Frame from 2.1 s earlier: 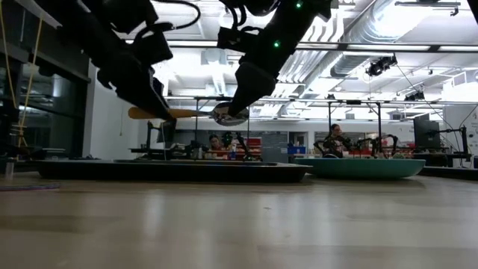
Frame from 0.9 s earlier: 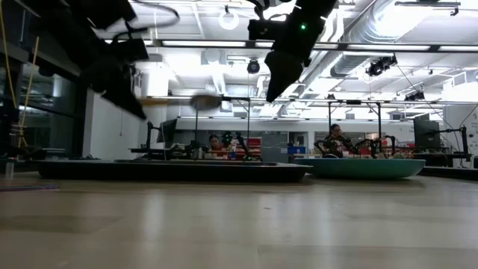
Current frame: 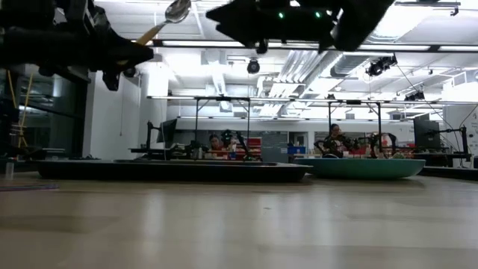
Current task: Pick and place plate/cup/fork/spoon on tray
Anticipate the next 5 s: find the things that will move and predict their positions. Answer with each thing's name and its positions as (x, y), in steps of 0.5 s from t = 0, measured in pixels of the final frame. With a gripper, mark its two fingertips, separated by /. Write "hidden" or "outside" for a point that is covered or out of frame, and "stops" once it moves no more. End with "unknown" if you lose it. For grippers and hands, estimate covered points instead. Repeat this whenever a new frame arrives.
metal spoon with wooden handle: (154, 32) (161, 35) (168, 39) (181, 49) (217, 88) (252, 127) (256, 141) (258, 151) (260, 158) (261, 163) (259, 165)
left gripper: (153, 56)/(152, 51) (161, 60)/(160, 54) (169, 63)/(168, 57) (174, 63)/(173, 57) (167, 51)/(165, 41) (161, 40)/(158, 25) stops
right gripper: (205, 14)/(216, 28) (201, 15)/(208, 27) (196, 16)/(199, 25) (196, 25)/(197, 30) (218, 61)/(220, 67) (239, 98)/(242, 104) (244, 125)/(247, 131) (248, 142)/(251, 147) (252, 153)/(255, 158) (256, 156)/(260, 160) (257, 158)/(266, 161)

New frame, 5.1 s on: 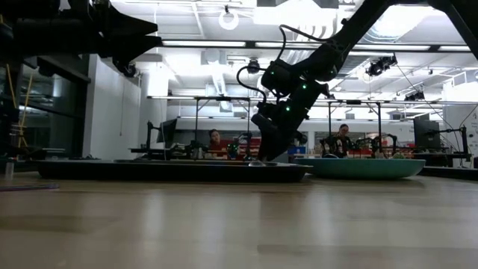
teal plate: (359, 167) (359, 167) (359, 167) (360, 167) (346, 164) (269, 145) (192, 126) (180, 148) (177, 156) stops
left gripper: (161, 41)/(158, 28) (162, 43)/(158, 30) (162, 45)/(158, 32) (162, 45)/(158, 32) (161, 41)/(156, 29) (155, 24)/(148, 16) (148, 6)/(140, 3) (148, 5)/(140, 0) (149, 5)/(140, 0) (149, 8)/(141, 0) (150, 12)/(142, 1)
right gripper: (257, 158)/(267, 161) (296, 147)/(303, 151) (338, 151)/(342, 154) (353, 162)/(355, 168) (343, 162)/(344, 172) (270, 143)/(270, 152) (196, 123)/(196, 132) (189, 147)/(188, 156) (189, 156)/(187, 166) (203, 138)/(202, 148) (229, 108)/(232, 117)

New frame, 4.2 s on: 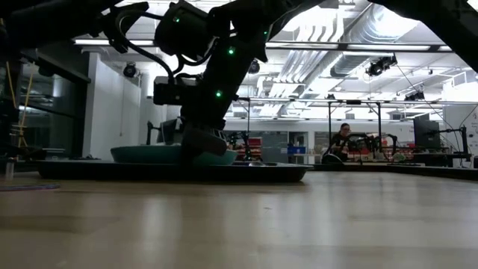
iridescent metal fork: (16, 188) (16, 188) (16, 188) (16, 188) (16, 188) (16, 188) (16, 188) (28, 170) (56, 127) (84, 84) (181, 64)
left gripper: (149, 5)/(140, 0) (150, 9)/(141, 1) (151, 13)/(142, 1) (151, 16)/(142, 1) (142, 34)/(133, 18) (80, 123)/(82, 104) (4, 173)/(11, 159) (14, 170)/(19, 161) (49, 128)/(53, 120) (84, 86)/(86, 78) (187, 63)/(186, 58)
right gripper: (187, 157)/(184, 167) (213, 126)/(214, 135) (240, 96)/(244, 104) (260, 68)/(266, 76) (255, 49)/(261, 58) (251, 21)/(258, 32) (251, 23)/(258, 34) (251, 22)/(257, 33) (250, 20)/(256, 32) (249, 18)/(255, 31) (247, 30)/(254, 46)

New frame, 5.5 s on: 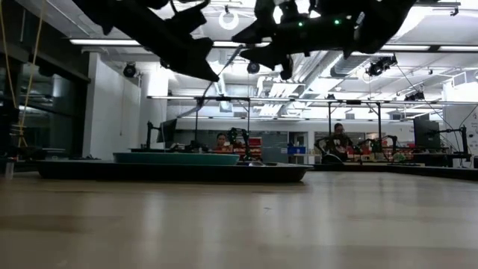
iridescent metal fork: (214, 81) (217, 83) (232, 89) (246, 94) (235, 68) (213, 23) (206, 12) (205, 13) (197, 9) stops
left gripper: (218, 81)/(217, 76) (224, 79)/(223, 75) (215, 68)/(216, 64) (206, 56)/(208, 52) (174, 43)/(176, 28) (164, 46)/(162, 25) (176, 44)/(173, 19) (185, 40)/(188, 24) (181, 30)/(182, 25) stops
right gripper: (232, 39)/(239, 54) (235, 52)/(246, 64) (242, 58)/(249, 67) (250, 65)/(253, 70) (243, 36)/(246, 40) (235, 6)/(238, 7) (228, 0)/(231, 0) (226, 0)/(229, 0) (223, 0)/(228, 0) (243, 1)/(249, 9) (246, 2)/(258, 13)

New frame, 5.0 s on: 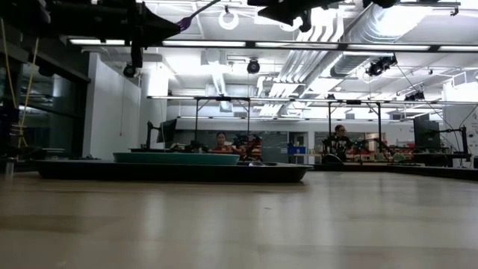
iridescent metal fork: (198, 11) (211, 19) (206, 61) (212, 77) (236, 89) (250, 99) (254, 100) (267, 114) (269, 122) (255, 138) (251, 152)
left gripper: (180, 32)/(180, 28) (184, 34)/(183, 30) (172, 66)/(171, 61) (181, 74)/(180, 68) (205, 81)/(204, 75) (219, 89)/(218, 83) (223, 91)/(222, 84) (204, 44)/(207, 38) (169, 13)/(168, 7) (148, 2)/(143, 0) (140, 0)/(135, 0)
right gripper: (246, 2)/(258, 13) (260, 20)/(269, 29) (277, 39)/(285, 46) (274, 58)/(278, 68) (251, 74)/(256, 84) (242, 92)/(249, 101) (243, 97)/(247, 103) (259, 112)/(262, 116) (260, 116)/(263, 120) (246, 133)/(249, 137) (246, 152)/(249, 155)

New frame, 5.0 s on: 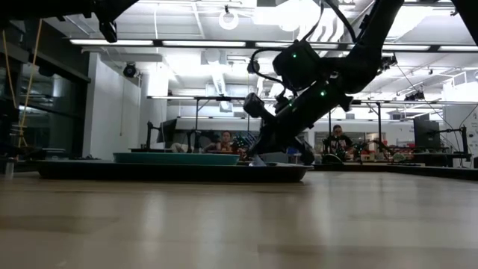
iridescent metal fork: (251, 152) (258, 155) (252, 159) (251, 162) (250, 163) (250, 164) (247, 164) stops
black tray: (172, 171) (178, 171) (176, 171) (169, 171) (165, 171) stops
right gripper: (246, 152)/(249, 155) (252, 155)/(255, 158) (241, 158)/(245, 161) (243, 160)/(246, 163) (243, 162)/(248, 165) (243, 163)/(251, 165) (235, 155)/(246, 161) (237, 139)/(245, 148) (263, 111)/(276, 119) (294, 79)/(316, 87) (354, 51)/(379, 53)

